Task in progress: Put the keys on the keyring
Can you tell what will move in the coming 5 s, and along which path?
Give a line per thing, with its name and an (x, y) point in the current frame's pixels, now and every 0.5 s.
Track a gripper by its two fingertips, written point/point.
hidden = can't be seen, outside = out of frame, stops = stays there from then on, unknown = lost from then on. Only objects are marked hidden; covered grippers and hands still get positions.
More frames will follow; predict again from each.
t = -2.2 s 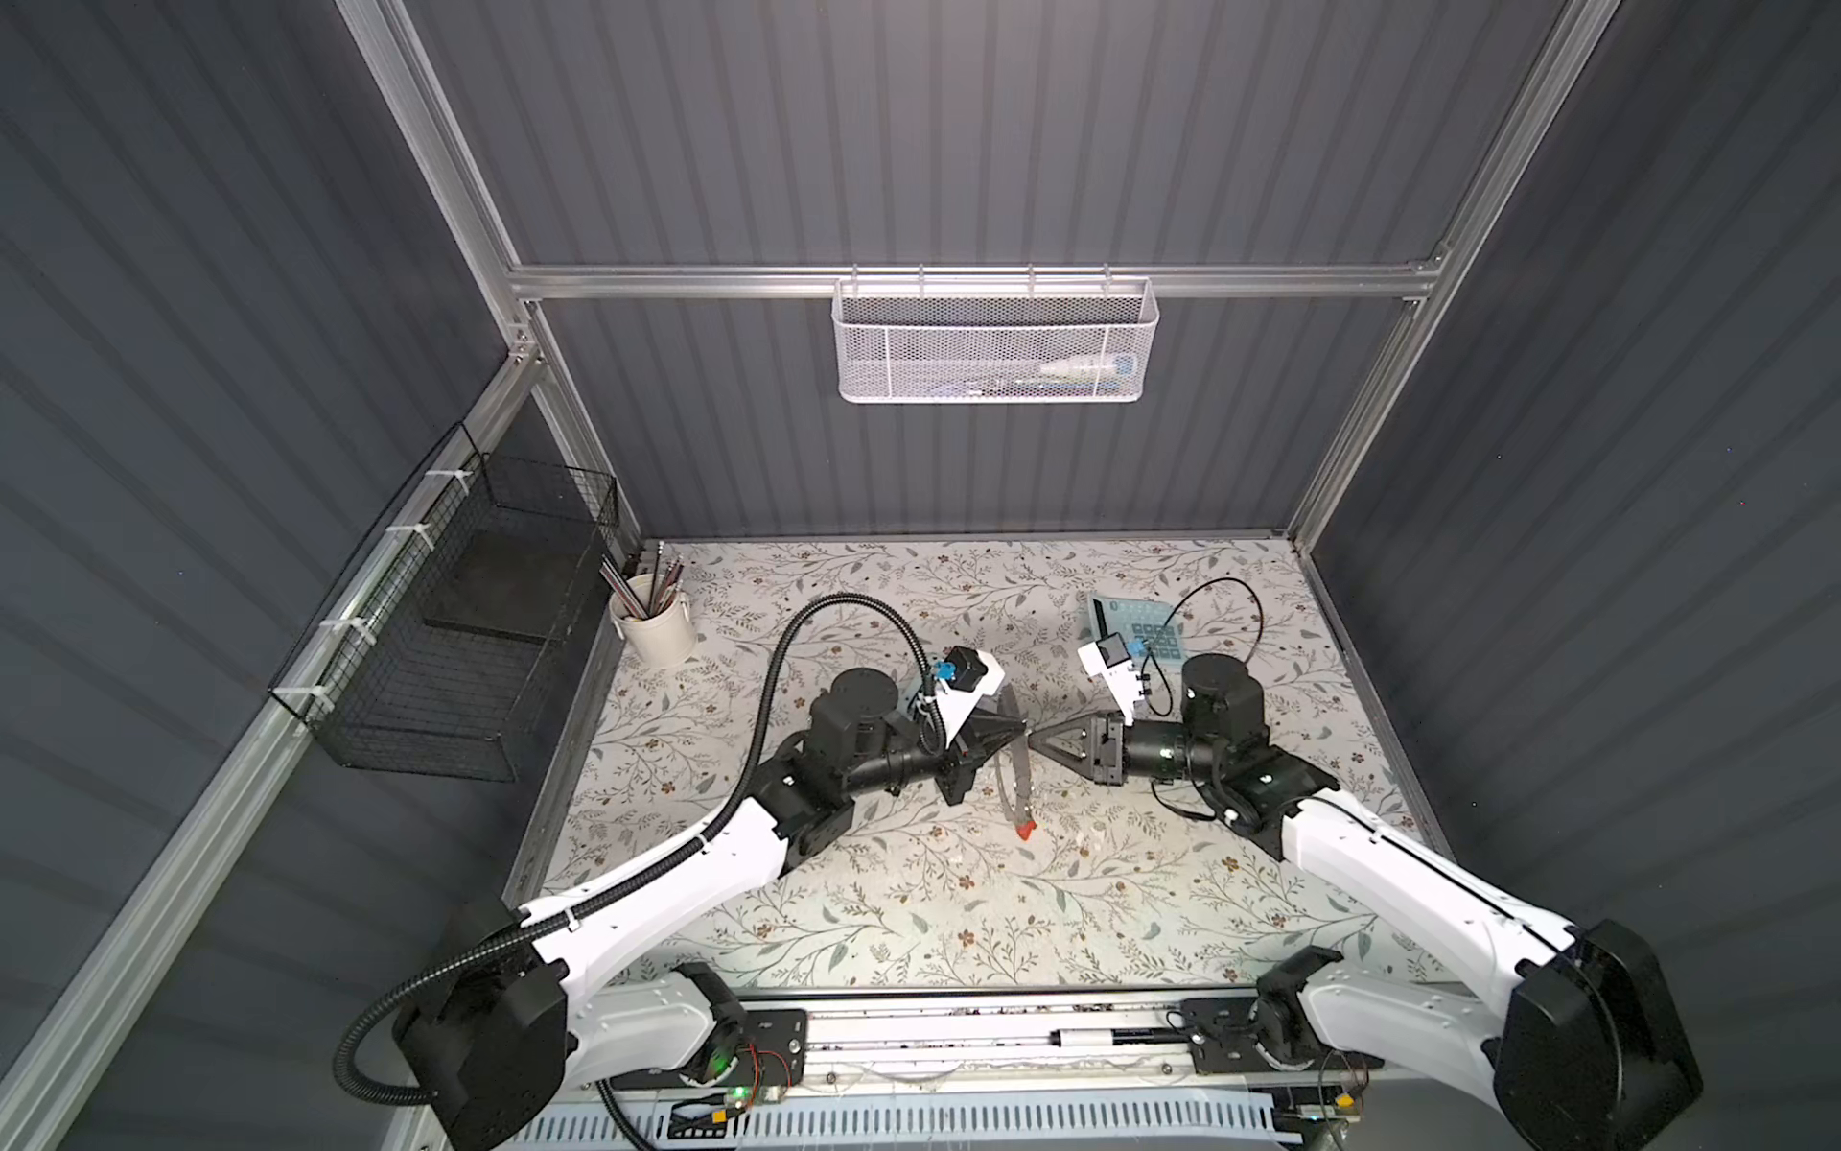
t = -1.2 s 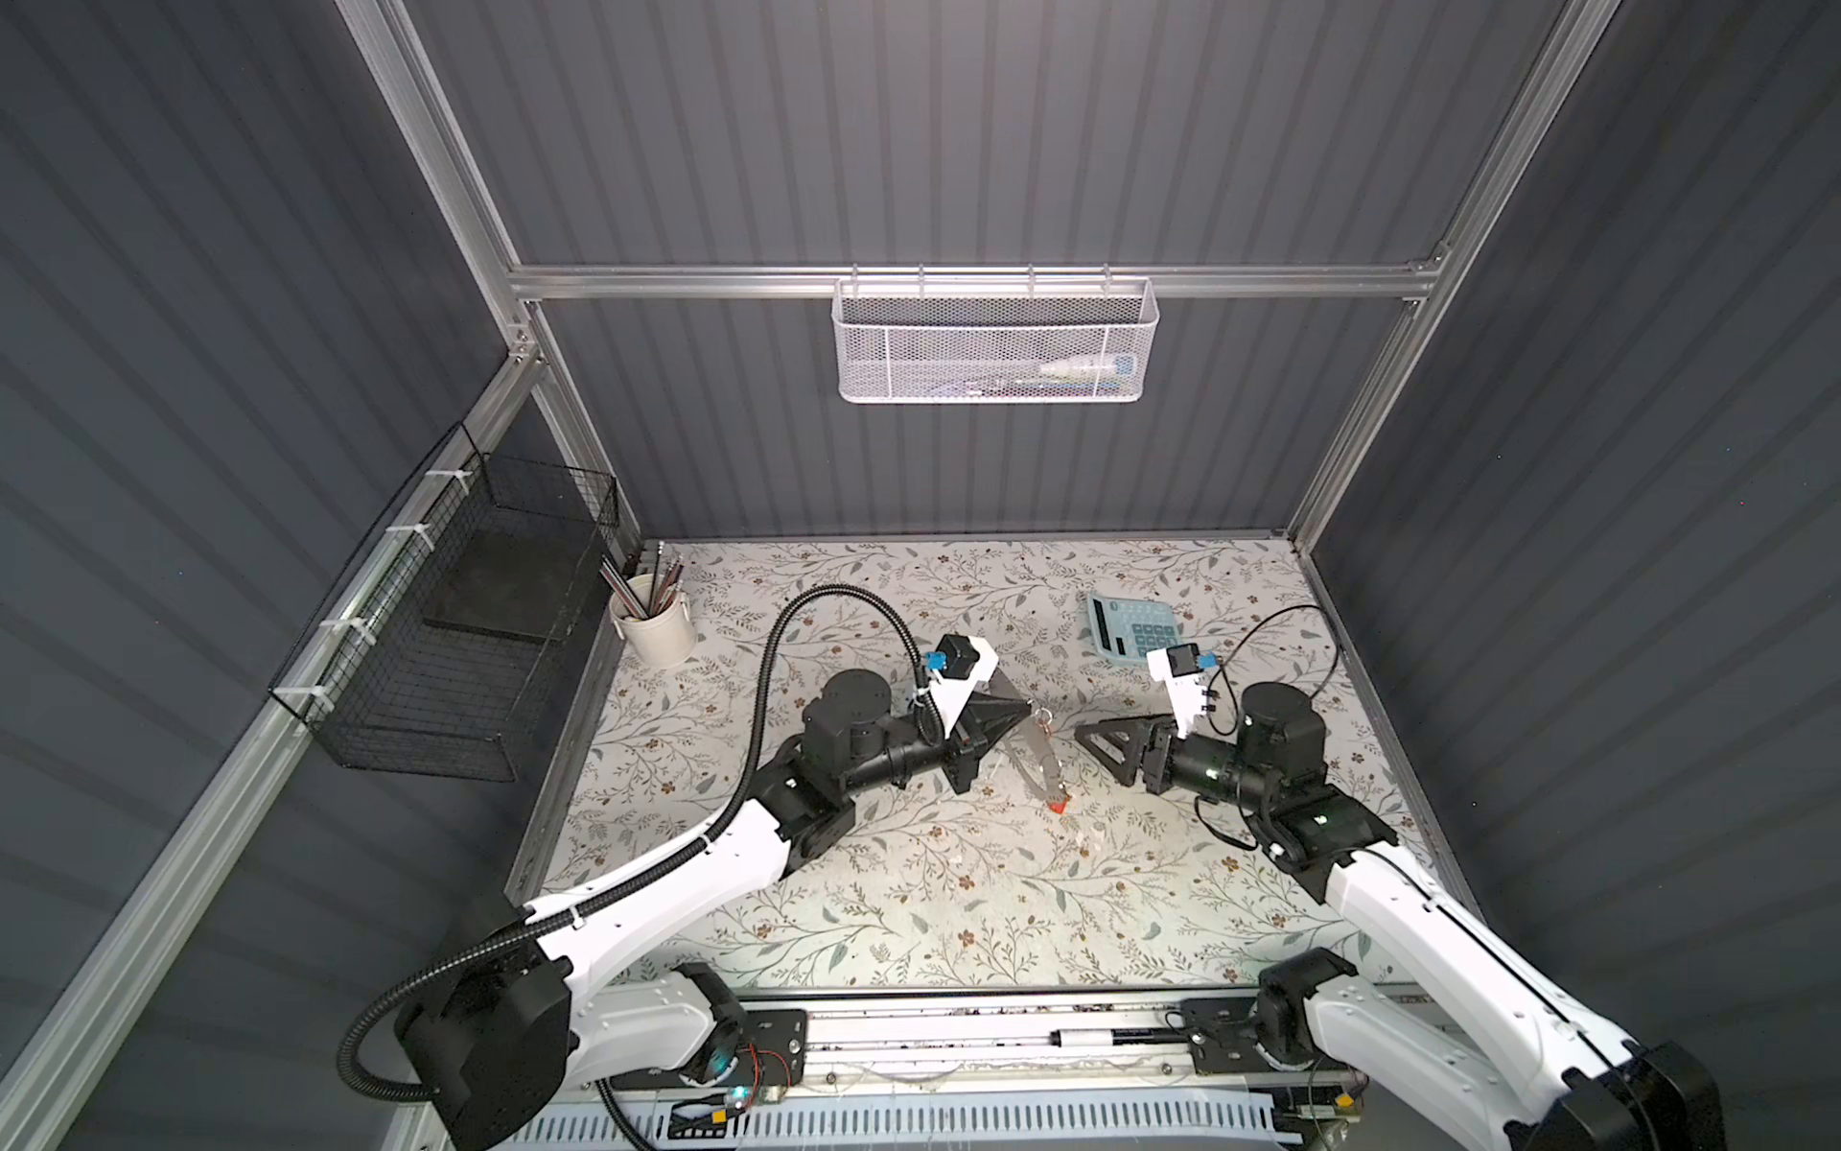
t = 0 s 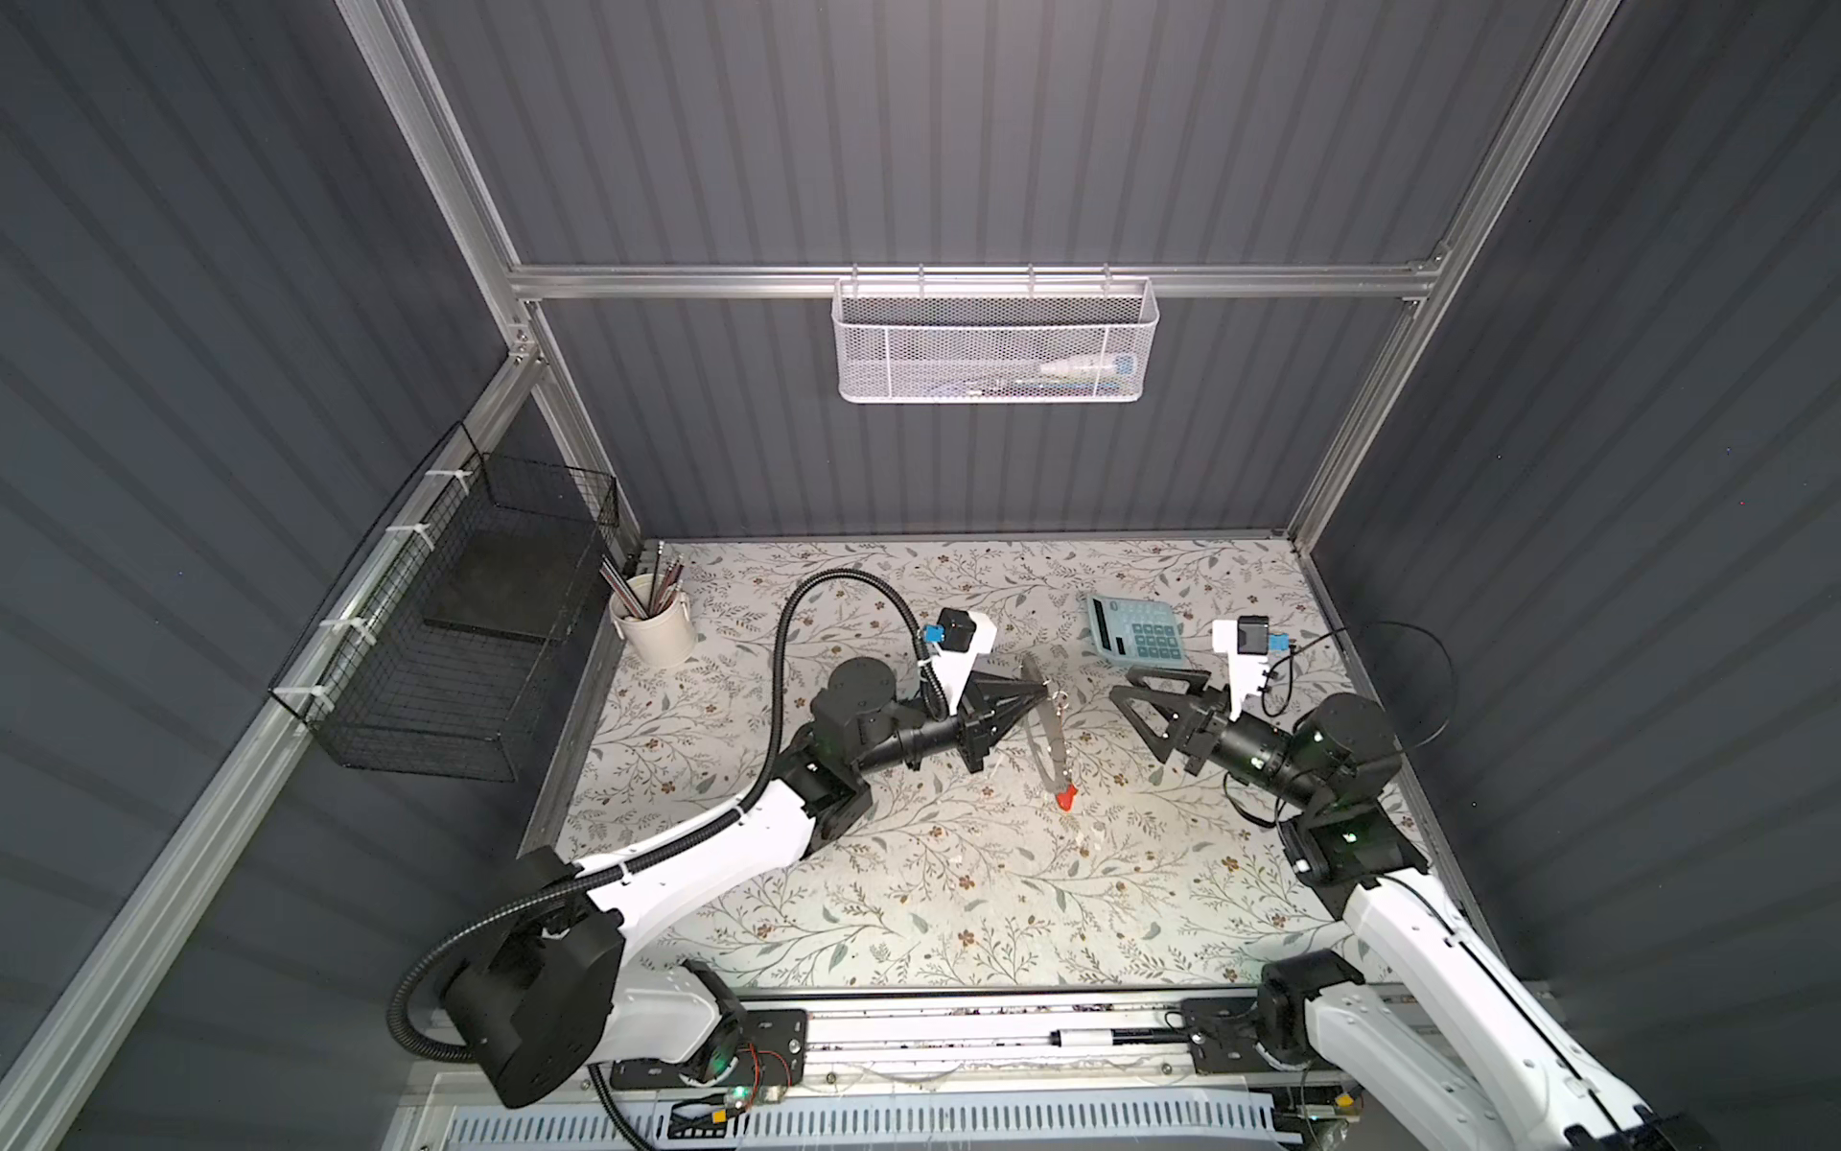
flat metal keyring plate: (1047, 728) (1054, 691) (1058, 678) (1059, 681) (1052, 692) (1044, 705) (1036, 719) (1034, 725) (1036, 722) (1042, 712) (1061, 702)
key with red tag: (1064, 794) (1063, 753) (1071, 741) (1068, 742) (1049, 751) (1035, 763) (1033, 777) (1038, 784) (1038, 780) (1039, 772) (1065, 761)
robot's left gripper: (1042, 687)/(1043, 688) (1048, 646)/(1049, 647) (1060, 635)/(1061, 636) (1061, 634)/(1062, 635) (1048, 632)/(1058, 645) (1013, 626)/(1027, 664) (1031, 655)/(1038, 690) (1043, 673)/(1045, 684) (1046, 678)/(1046, 679) (1052, 670)/(1052, 672) (1073, 647)/(1074, 648)
robot's right gripper: (1113, 691)/(1129, 673) (1084, 644)/(1085, 637) (1072, 638)/(1072, 634) (1069, 638)/(1069, 637) (1066, 647)/(1066, 646) (1058, 670)/(1059, 669) (1053, 680)/(1053, 679) (1050, 684)/(1051, 683) (1050, 686)/(1051, 680) (1092, 666)/(1100, 644) (1114, 635)/(1127, 623)

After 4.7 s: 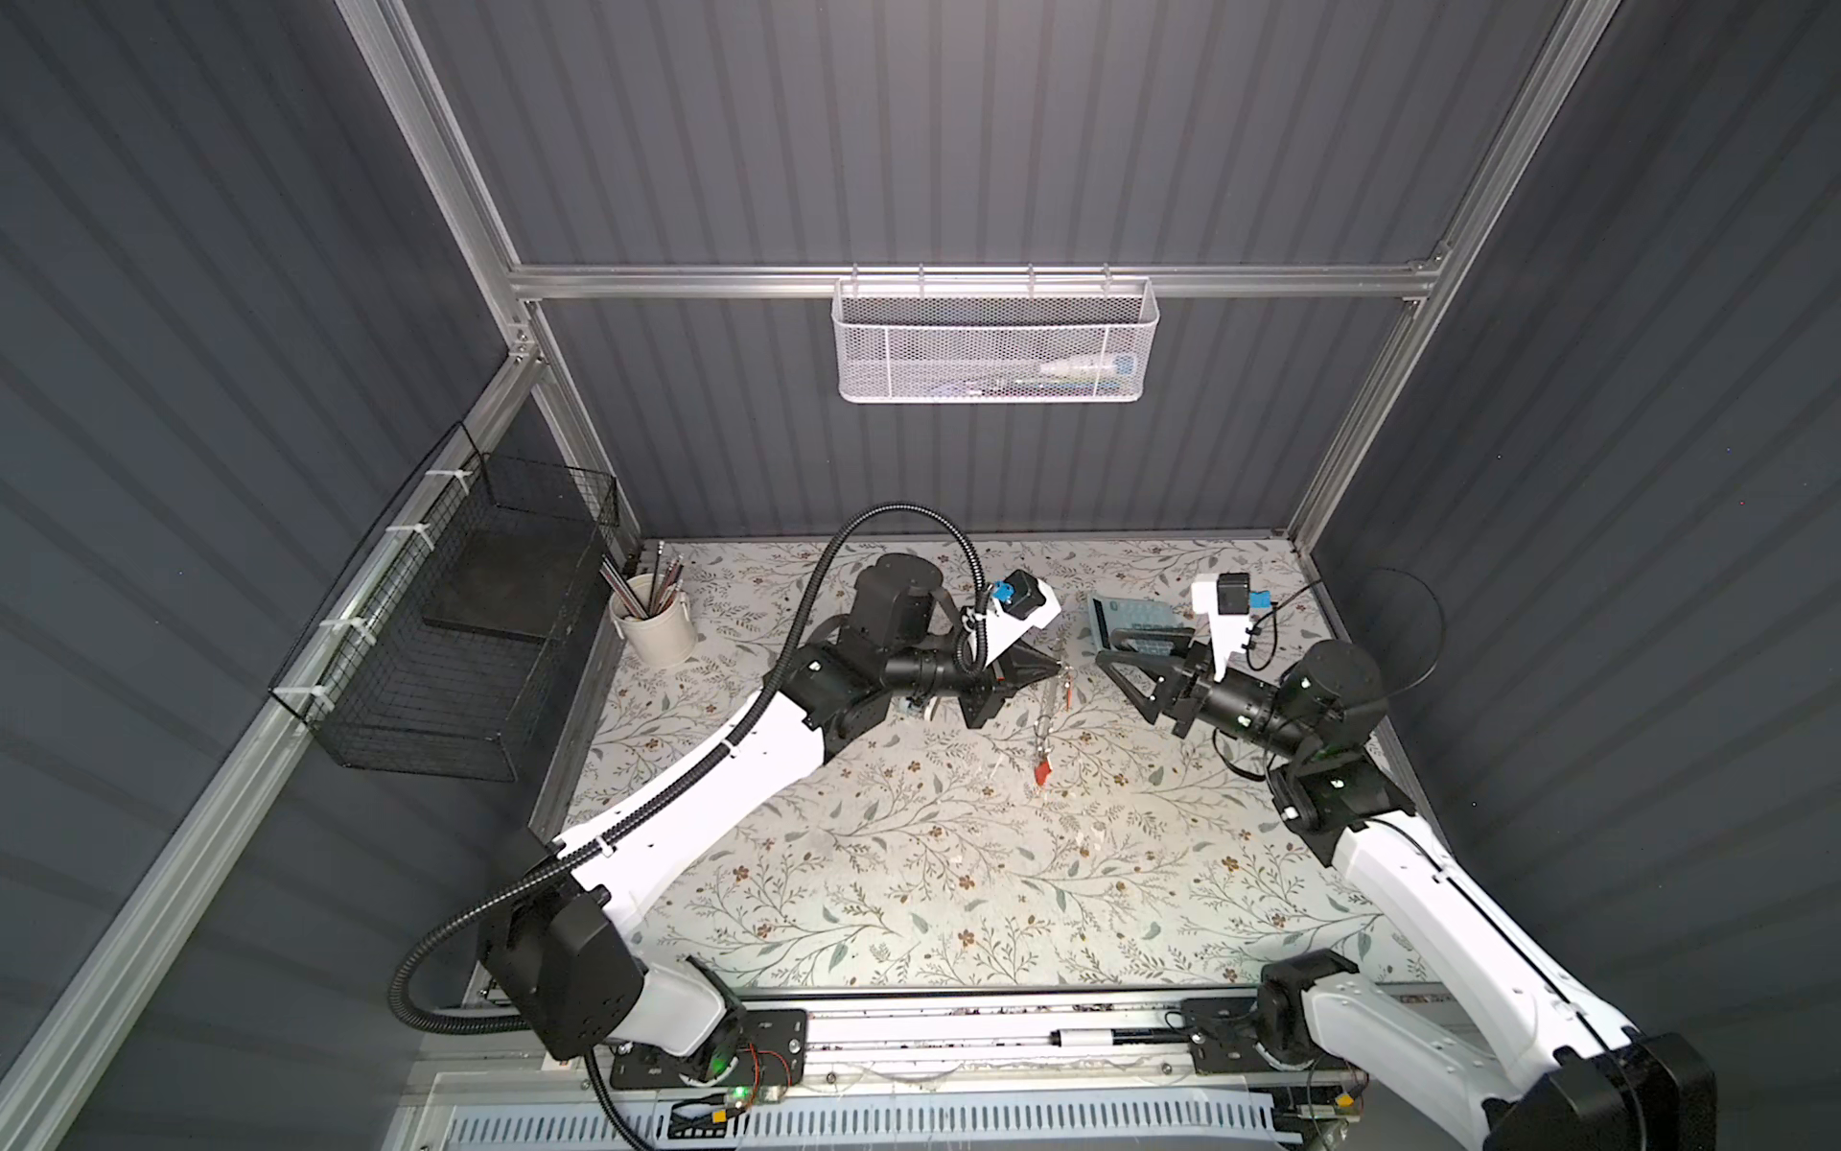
flat metal keyring plate: (1047, 708) (1070, 698) (1093, 688) (1094, 684) (1095, 680) (1095, 676) (1089, 676) (1083, 676) (1076, 669) stops
key with red tag: (1041, 768) (1080, 755) (1119, 742) (1110, 740) (1101, 738) (1092, 736) (1085, 734) (1077, 731) stops
second key with red tag: (1064, 693) (1087, 672) (1110, 650) (1109, 651) (1108, 652) (1107, 654) (1102, 658) (1097, 661) (1090, 652) (1082, 641) (1081, 638)
robot's left gripper: (1058, 668)/(1058, 670) (1078, 647)/(1079, 649) (1092, 636)/(1092, 637) (1095, 629)/(1095, 630) (1096, 630)/(1096, 630) (1096, 630)/(1096, 631) (1095, 632)/(1096, 633) (1092, 630)/(1093, 631) (1094, 621)/(1094, 622) (1077, 618)/(1078, 619) (1063, 615)/(1064, 616)
robot's right gripper: (1099, 655)/(1112, 636) (1118, 631)/(1130, 622) (1120, 616)/(1125, 611) (1123, 616)/(1124, 613) (1113, 623)/(1114, 621) (1113, 625)/(1113, 625) (1112, 632)/(1112, 632) (1100, 640)/(1100, 639) (1080, 645)/(1080, 645) (1128, 631)/(1133, 632) (1132, 599)/(1140, 599)

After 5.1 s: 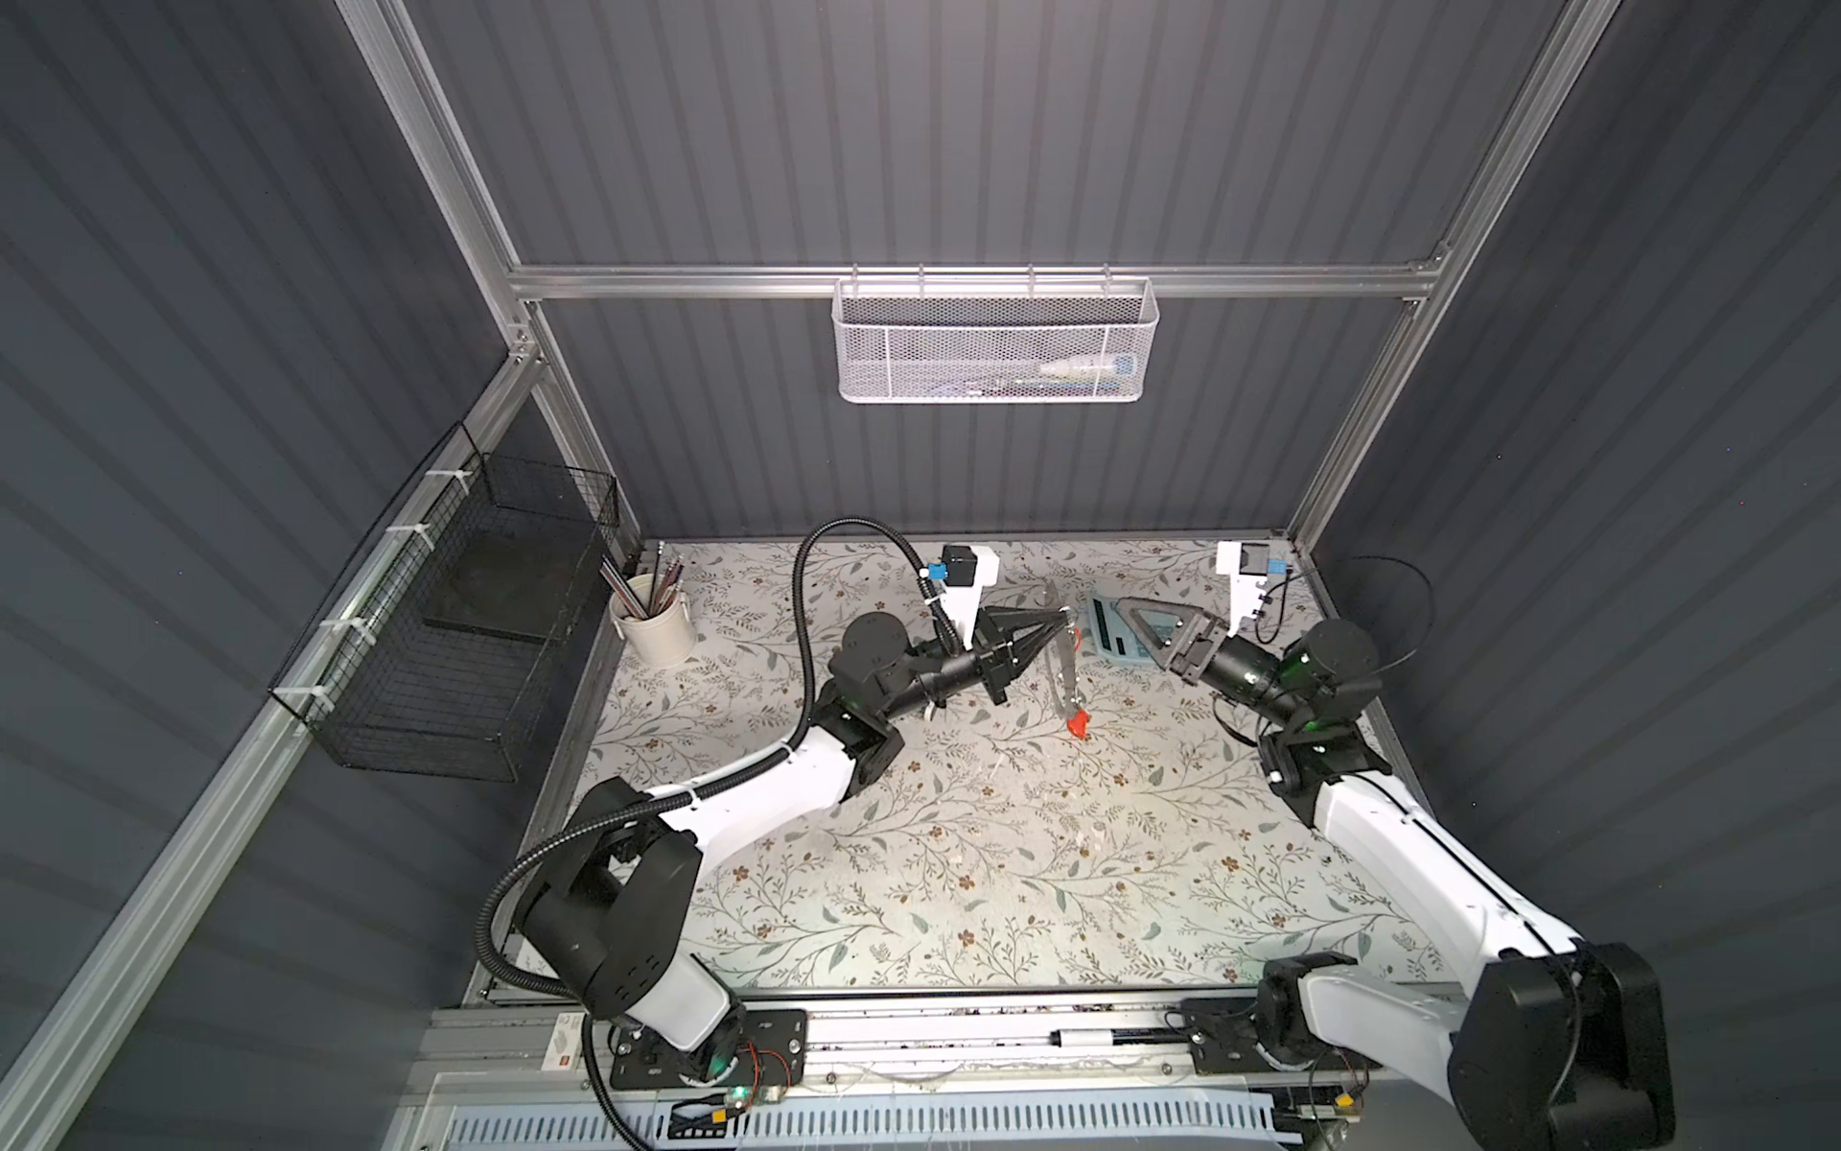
flat metal keyring plate: (1064, 662) (1069, 664) (1065, 665) (1063, 683) (1062, 705) (1039, 734) (1041, 737) (1039, 740) (1039, 734) (1053, 719) (1070, 703)
key with red tag: (1079, 722) (1074, 722) (1066, 720) (1071, 739) (1079, 763) (1059, 794) (1059, 794) (1050, 797) (1053, 791) (1071, 776) (1092, 755)
second key with red tag: (1082, 639) (1084, 646) (1085, 654) hidden hidden hidden hidden (1056, 722) hidden hidden hidden
robot's left gripper: (1064, 616)/(1065, 617) (1071, 617)/(1071, 618) (1071, 618)/(1072, 618) (1071, 620)/(1072, 621) (1013, 632)/(1031, 663) (1026, 640)/(1037, 666) (1043, 676)/(1051, 696) (1042, 687)/(1045, 695) (1043, 689)/(1044, 690) (1049, 680)/(1050, 681) (1067, 659)/(1067, 660)
robot's right gripper: (1118, 604)/(1125, 603) (1083, 620)/(1083, 617) (1075, 623)/(1075, 622) (1074, 623)/(1074, 623) (1069, 661)/(1069, 661) (1053, 693)/(1054, 692) (1051, 695)/(1051, 694) (1050, 695)/(1051, 694) (1050, 692)/(1050, 690) (1110, 652)/(1123, 635) (1101, 641)/(1109, 631)

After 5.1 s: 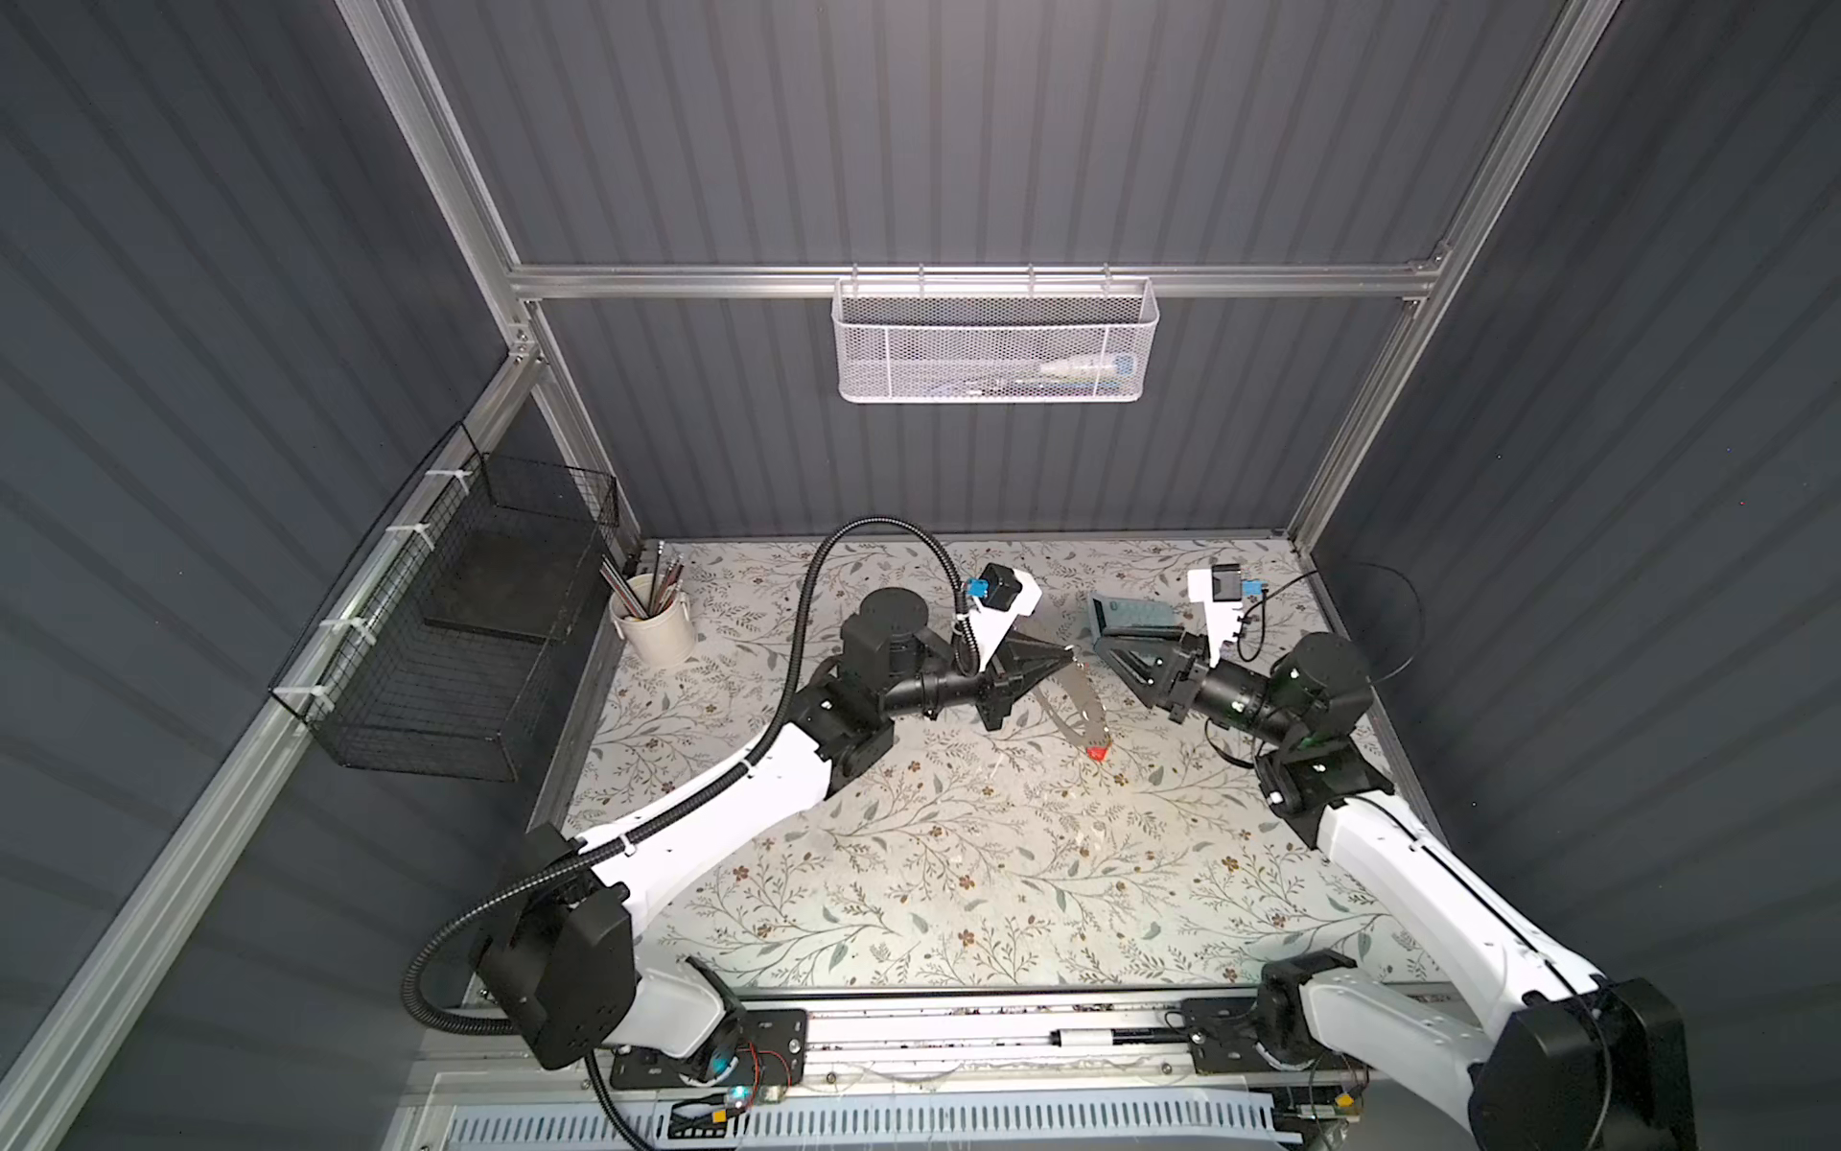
flat metal keyring plate: (1073, 699) (1076, 685) (1055, 666) (1073, 664) (1087, 671) (1089, 677) (1095, 681) (1091, 680) (1080, 685) (1070, 702) (1061, 718)
key with red tag: (1096, 751) (1087, 745) (1081, 725) (1105, 729) (1127, 730) (1128, 730) (1121, 738) (1102, 742) (1087, 746) (1072, 763) (1056, 781)
robot's left gripper: (1071, 656)/(1071, 657) (1082, 639)/(1083, 640) (1086, 630)/(1086, 631) (1080, 622)/(1081, 622) (1079, 639)/(1080, 640) (1083, 643)/(1083, 644) (1089, 643)/(1090, 644) (1088, 641)/(1089, 641) (1082, 648)/(1084, 650) (1039, 646)/(1055, 672) (1030, 645)/(1041, 675)
robot's right gripper: (1097, 644)/(1103, 634) (1084, 648)/(1086, 642) (1084, 642)/(1085, 641) (1080, 646)/(1083, 641) (1121, 626)/(1127, 620) (1100, 636)/(1100, 631) (1092, 639)/(1092, 636) (1092, 637)/(1092, 637) (1088, 644)/(1088, 644) (1094, 656)/(1094, 655) (1078, 676)/(1079, 675)

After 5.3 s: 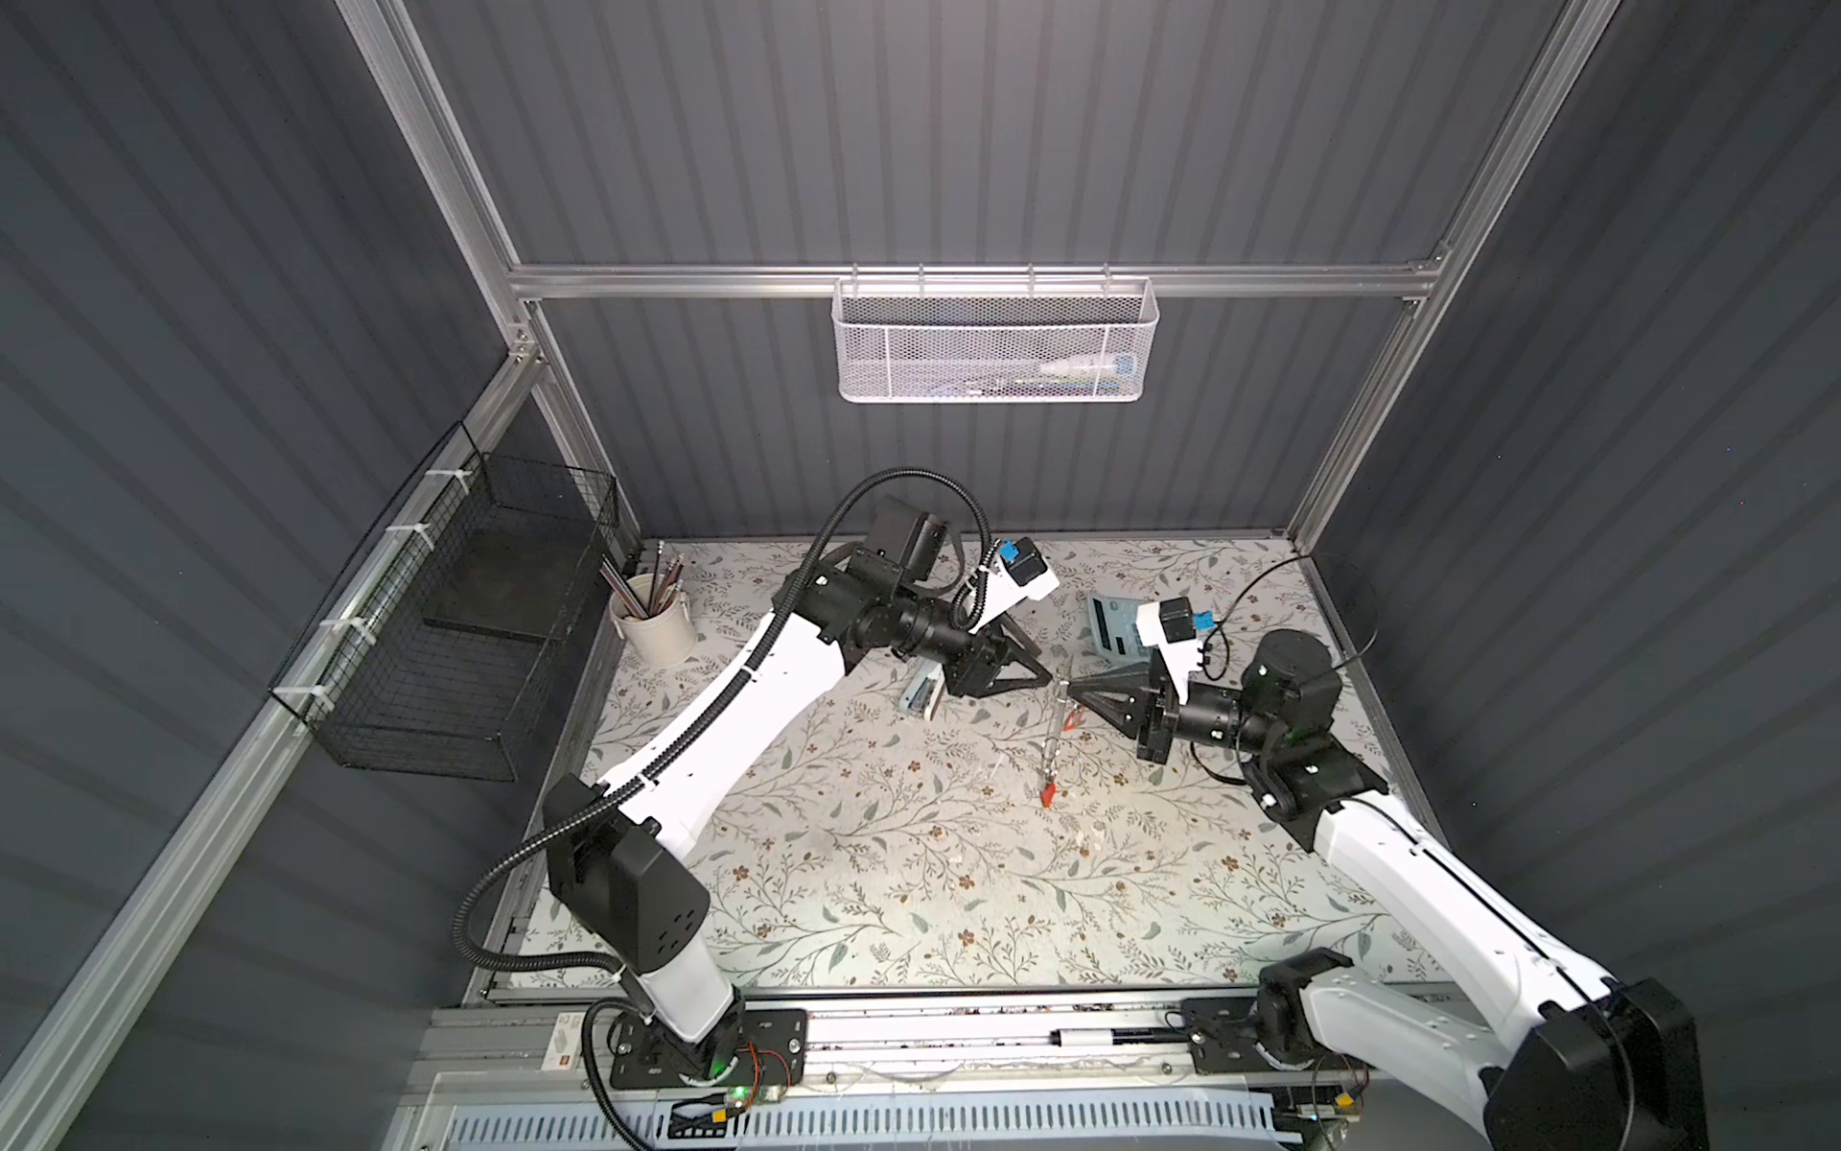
key with red tag: (1047, 791) (1062, 794) (1068, 796) (1062, 786) (1056, 774) (1073, 768) (1039, 748) (1036, 748) (1049, 750) (1059, 752) (1044, 760)
robot's left gripper: (1037, 656)/(1047, 680) (1049, 678)/(1056, 699) (1055, 689)/(1055, 691) (1055, 695)/(1055, 696) (1057, 675)/(1057, 676) (1074, 667)/(1074, 668) (1083, 657)/(1083, 658) (1083, 655)/(1083, 655) (1084, 656)/(1084, 657) (1073, 653)/(1074, 654) (1068, 664)/(1068, 665)
robot's right gripper: (1070, 688)/(1070, 687) (1066, 691)/(1066, 689) (1063, 690)/(1064, 688) (1091, 670)/(1099, 650) (1097, 673)/(1103, 656) (1086, 673)/(1089, 659) (1078, 676)/(1079, 662) (1075, 684)/(1078, 664) (1073, 684)/(1075, 673) stops

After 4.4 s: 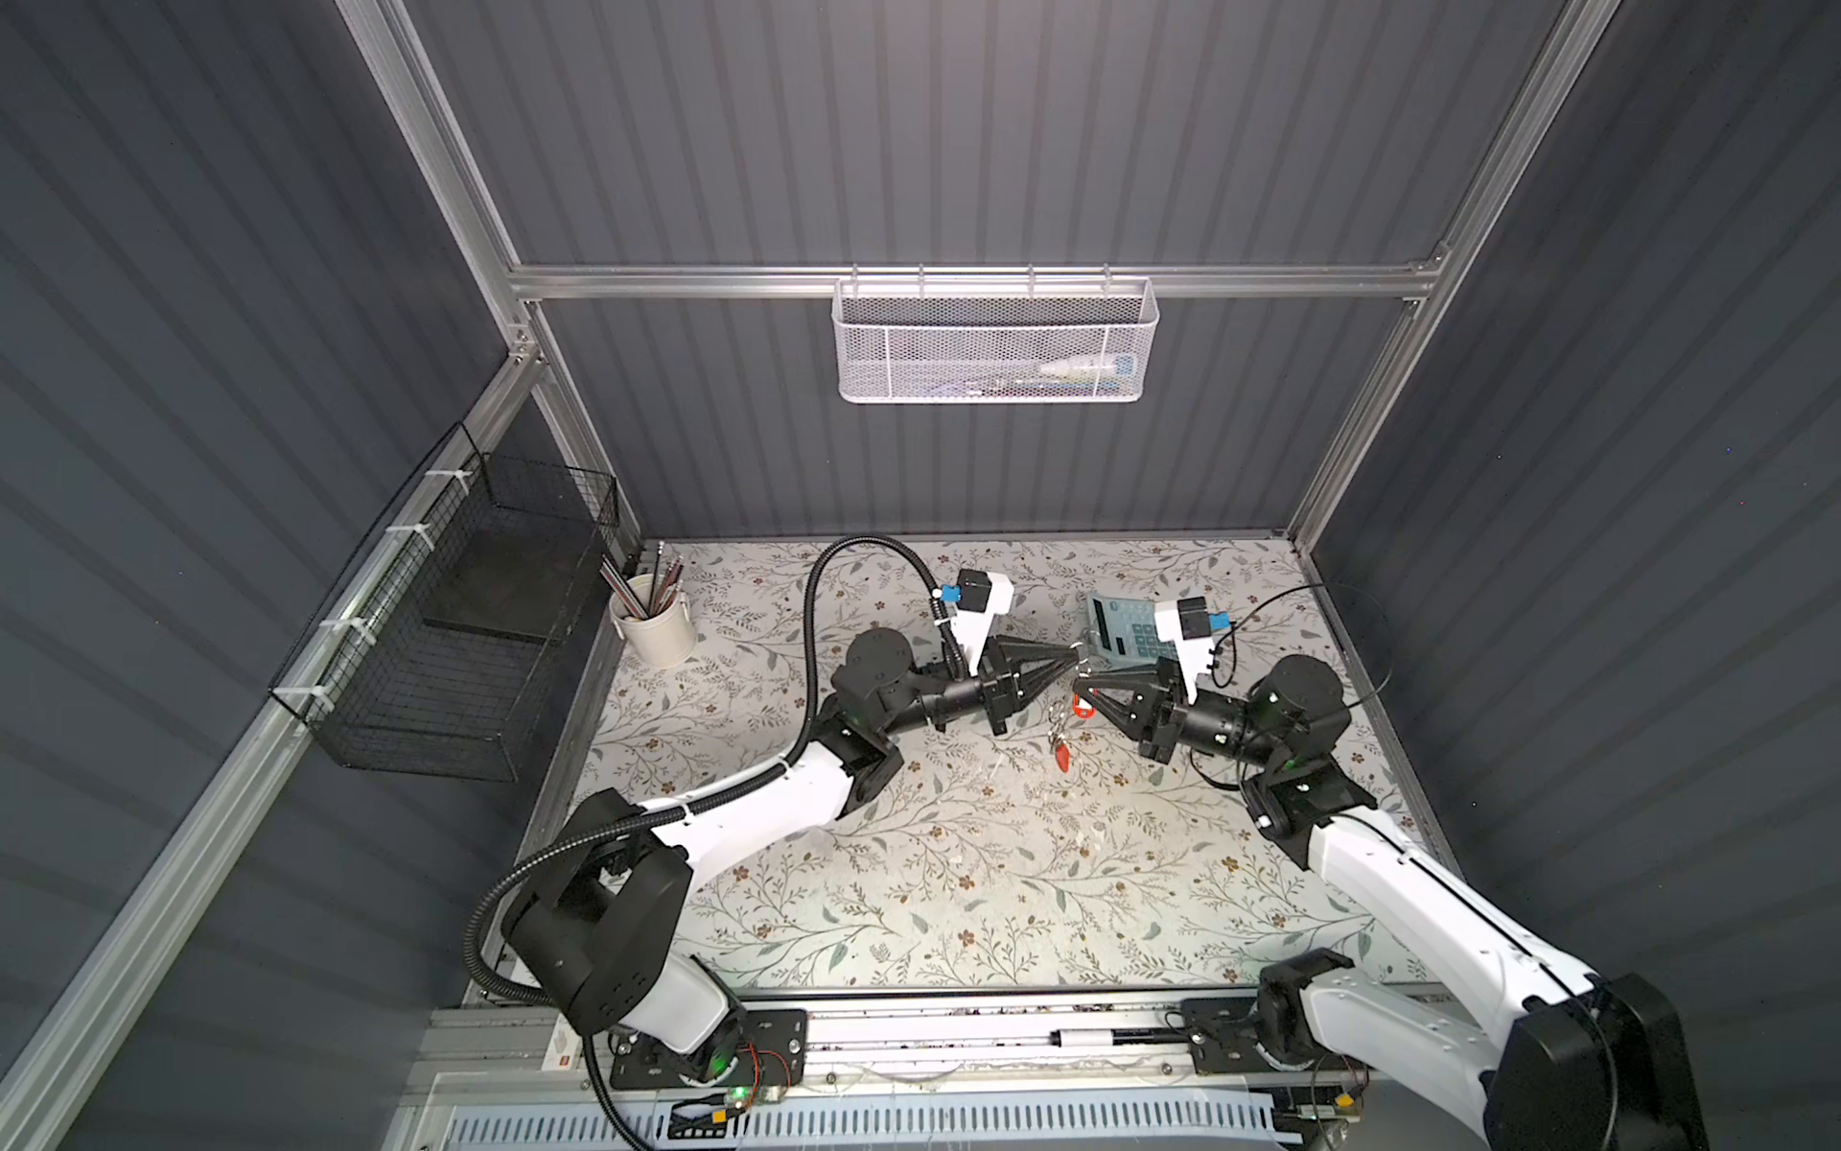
flat metal keyring plate: (1062, 696) (1051, 701) (1056, 708) (1059, 713) (1065, 723) (1079, 729) (1121, 738) (1104, 765) (1089, 768) stops
key with red tag: (1062, 751) (1046, 759) (1062, 771) (1073, 773) (1088, 771) (1108, 774) (1149, 773) (1122, 799) (1131, 813) (1128, 819) (1098, 835)
second key with red tag: (1082, 702) (1084, 705) (1085, 705) (1075, 701) hidden hidden hidden (1096, 751) (1084, 768) (1074, 774) (1065, 779)
robot's left gripper: (1075, 653)/(1076, 654) (1068, 662)/(1069, 663) (1066, 669)/(1067, 670) (1060, 669)/(1061, 670) (1061, 674)/(1061, 675) (1077, 688)/(1078, 688) (1106, 696)/(1107, 696) (1084, 730)/(1085, 730) (1058, 770)/(1059, 771) (1046, 778)/(1047, 778) (1012, 754)/(1037, 762)
robot's right gripper: (1075, 685)/(1075, 683) (1078, 686)/(1079, 684) (1077, 685)/(1078, 681) (1092, 677)/(1098, 664) (1108, 667)/(1132, 660) (1118, 677)/(1152, 676) (1129, 682)/(1165, 680) (1122, 689)/(1157, 690) stops

